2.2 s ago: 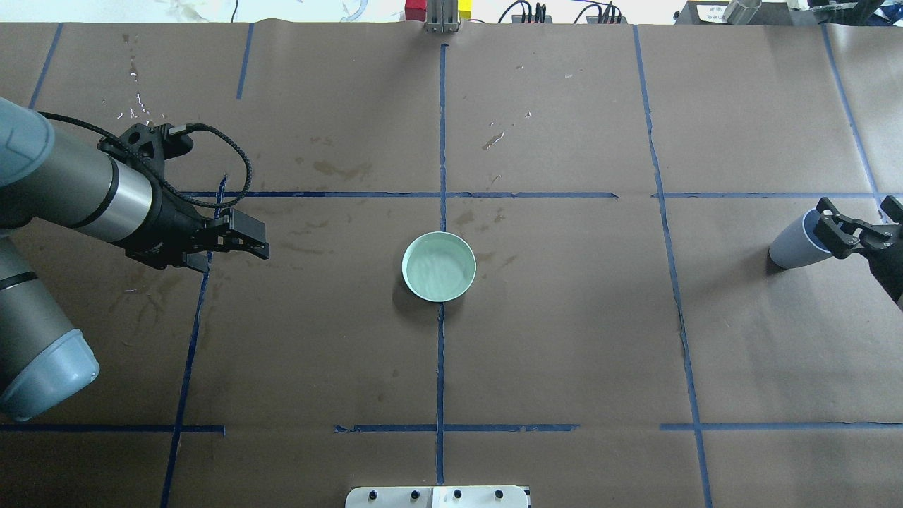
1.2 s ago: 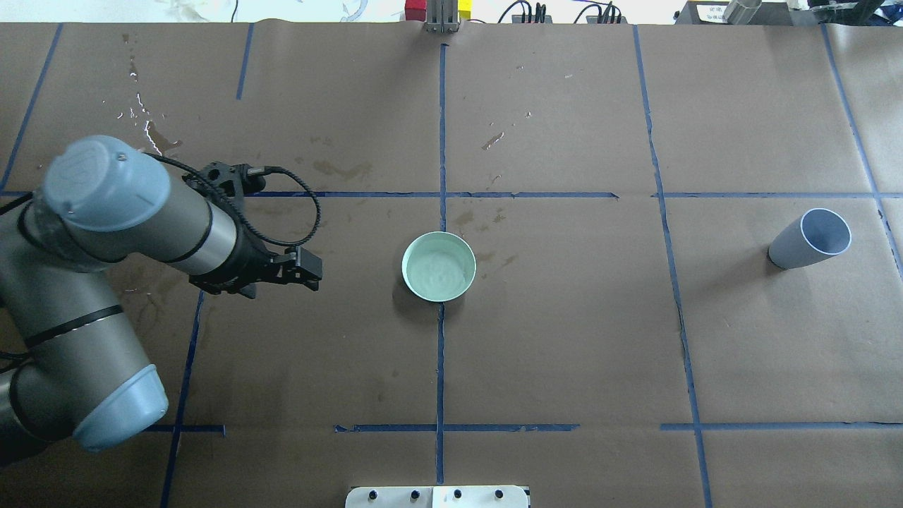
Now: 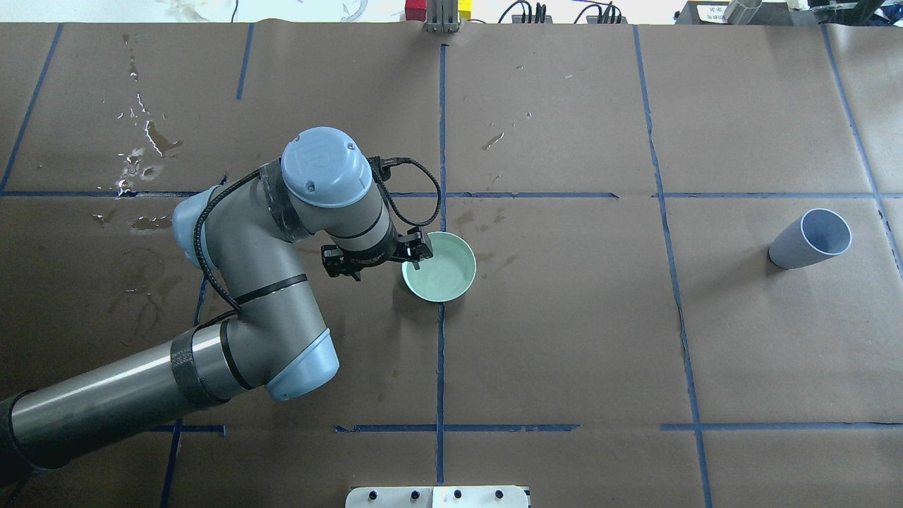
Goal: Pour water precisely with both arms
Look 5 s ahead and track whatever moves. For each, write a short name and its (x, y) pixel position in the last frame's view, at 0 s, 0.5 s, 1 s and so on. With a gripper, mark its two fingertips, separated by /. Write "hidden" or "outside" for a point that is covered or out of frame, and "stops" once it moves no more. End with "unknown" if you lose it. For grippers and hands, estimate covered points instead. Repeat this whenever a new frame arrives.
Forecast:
pale green bowl: (439, 267) (439, 267) (439, 267) (437, 268) (392, 252) (346, 235) (273, 223) (175, 225) (108, 249) (88, 267) (85, 270)
robot's left gripper: (359, 275)/(412, 265) (371, 281)/(421, 271) (389, 282)/(416, 276) (401, 278)/(403, 277) (382, 259)/(384, 259) (324, 242)/(325, 242) (239, 225)/(240, 225) (136, 219)/(137, 219) (68, 248)/(70, 248) (54, 264)/(55, 264) (53, 266)/(54, 267)

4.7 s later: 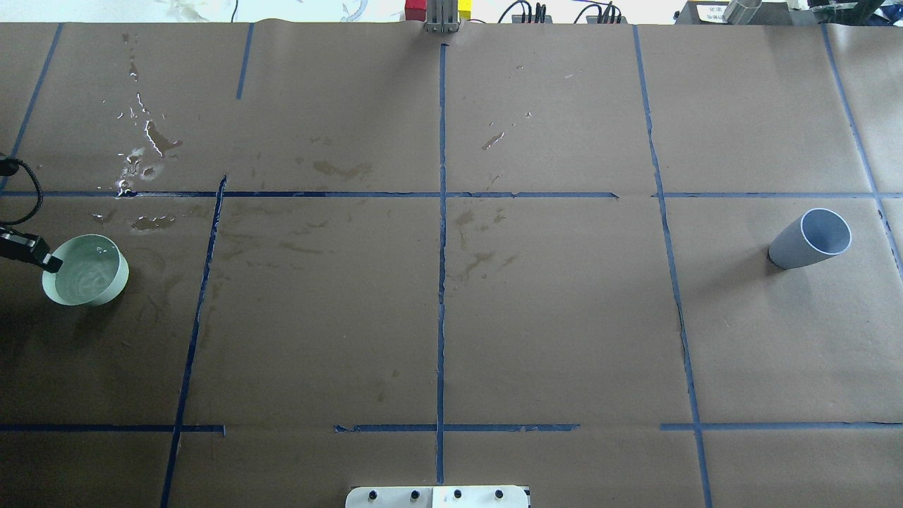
robot's left gripper: (54, 266)/(55, 266) (53, 267)/(54, 267) (51, 269)/(52, 269) (34, 265)/(60, 268) outside/(34, 230) outside outside outside outside outside outside

